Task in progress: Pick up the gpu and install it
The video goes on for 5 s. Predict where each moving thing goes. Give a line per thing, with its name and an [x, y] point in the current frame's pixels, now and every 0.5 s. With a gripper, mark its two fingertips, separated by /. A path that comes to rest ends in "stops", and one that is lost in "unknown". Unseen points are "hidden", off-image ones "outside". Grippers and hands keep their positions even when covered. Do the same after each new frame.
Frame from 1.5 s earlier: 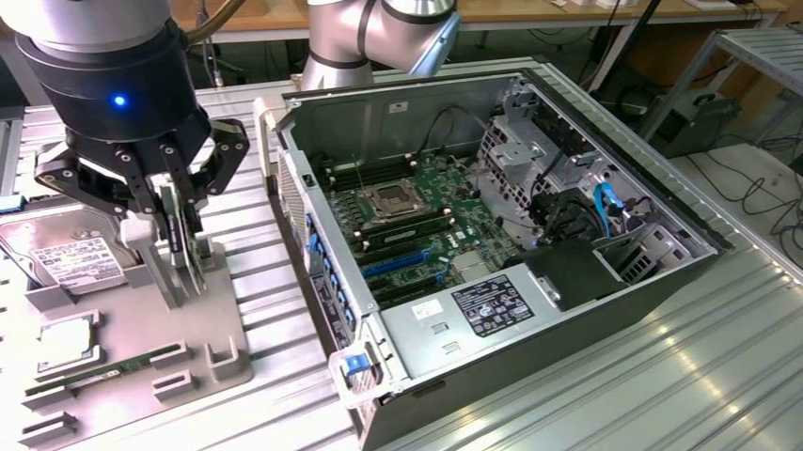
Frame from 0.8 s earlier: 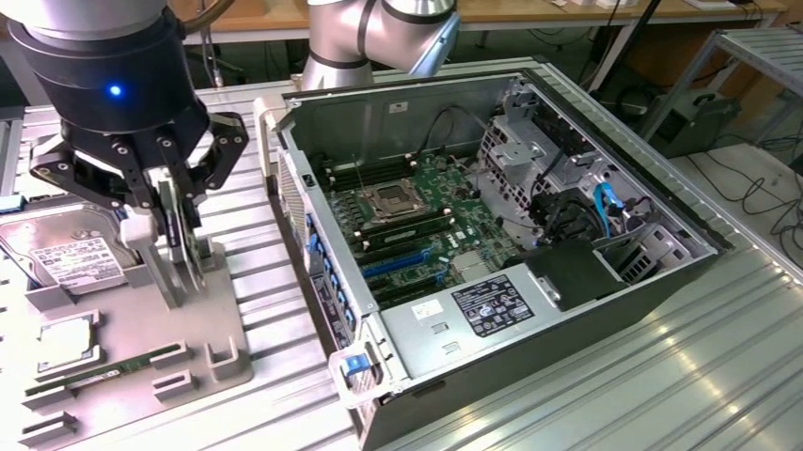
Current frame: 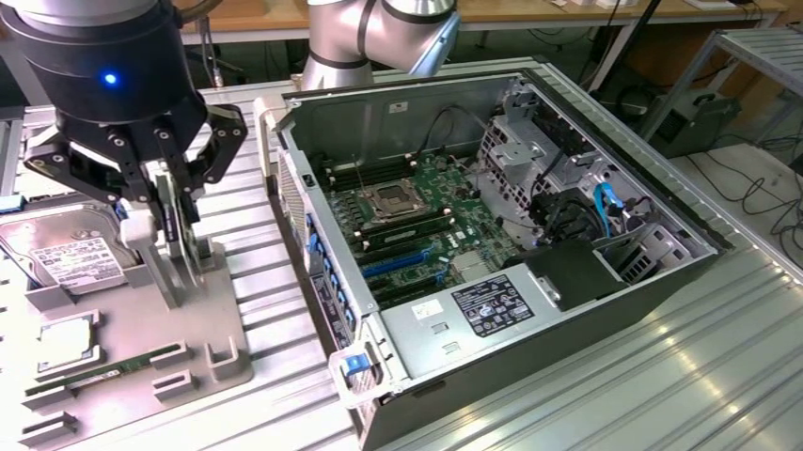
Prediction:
graphics card: [178, 223] [177, 220] [176, 217] [175, 215] [173, 211] [171, 207] [170, 203] [169, 199] [168, 195] [166, 191] [165, 187]
gripper: [190, 217]/[168, 222] [189, 215]/[167, 220] [188, 212]/[166, 217] [187, 208]/[164, 214] [186, 206]/[163, 211] [185, 203]/[162, 208] [184, 200]/[161, 206] [183, 196]/[159, 201] [182, 193]/[158, 198] [180, 189]/[156, 194] [178, 184]/[154, 188]

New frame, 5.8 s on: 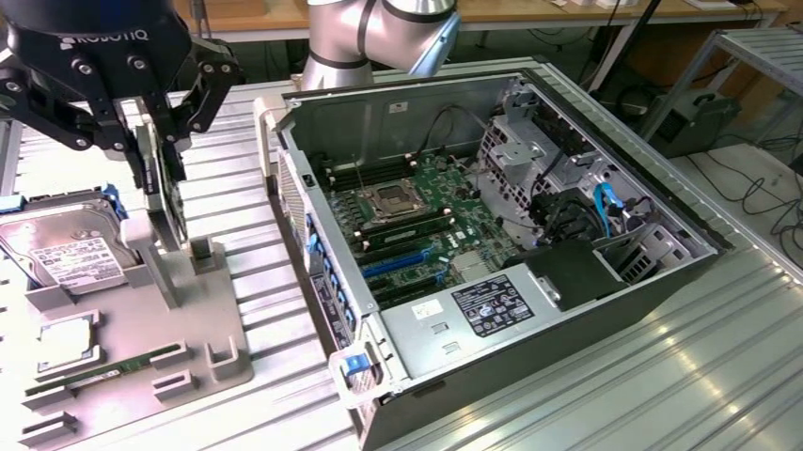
graphics card: [162, 178] [160, 172] [157, 165] [154, 157] [152, 150] [152, 145] [154, 143] [156, 142] [159, 141] [166, 139] [174, 138]
gripper: [176, 176]/[150, 180] [174, 170]/[148, 174] [171, 162]/[145, 167] [168, 154]/[141, 159] [165, 146]/[138, 151] [163, 140]/[135, 145] [163, 140]/[135, 145] [165, 140]/[137, 144] [173, 139]/[145, 143] [181, 138]/[154, 142] [189, 136]/[162, 141]

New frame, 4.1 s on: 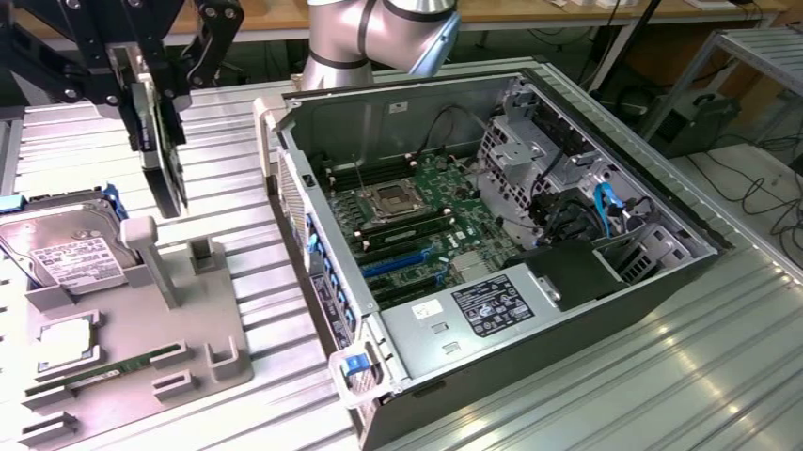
graphics card: [159, 140] [168, 139] [176, 137] [184, 136] [195, 134] [205, 132] [218, 131] [231, 129] [242, 127] [251, 126] [260, 124]
gripper: [174, 139]/[147, 143] [183, 137]/[155, 142] [191, 136]/[164, 140] [200, 135]/[173, 139] [209, 133]/[183, 137] [218, 132]/[192, 136] [228, 131]/[202, 135] [240, 129]/[215, 133] [249, 127]/[225, 131] [257, 126]/[234, 130] [264, 125]/[240, 129]

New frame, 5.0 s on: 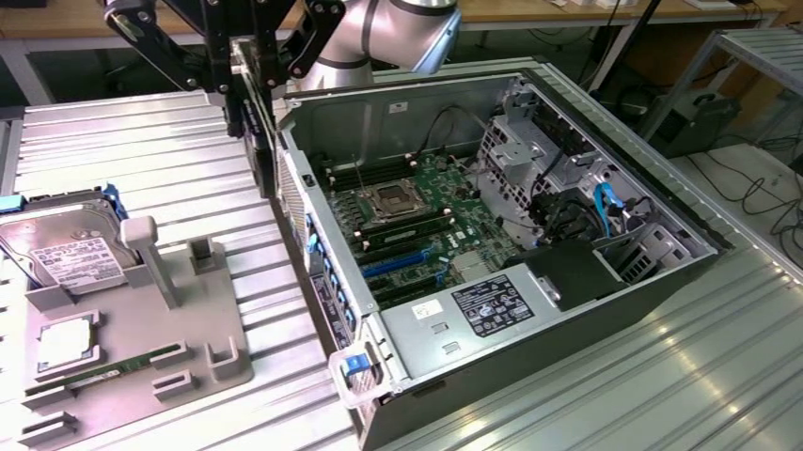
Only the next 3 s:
graphics card: [260, 124] [266, 123] [272, 122] [279, 122] [285, 121] [291, 120] [295, 119]
gripper: [264, 125]/[240, 129] [269, 125]/[246, 128] [275, 124]/[252, 127] [281, 123]/[258, 127] [287, 122]/[264, 126] [292, 121]/[270, 125] [298, 120]/[276, 124]

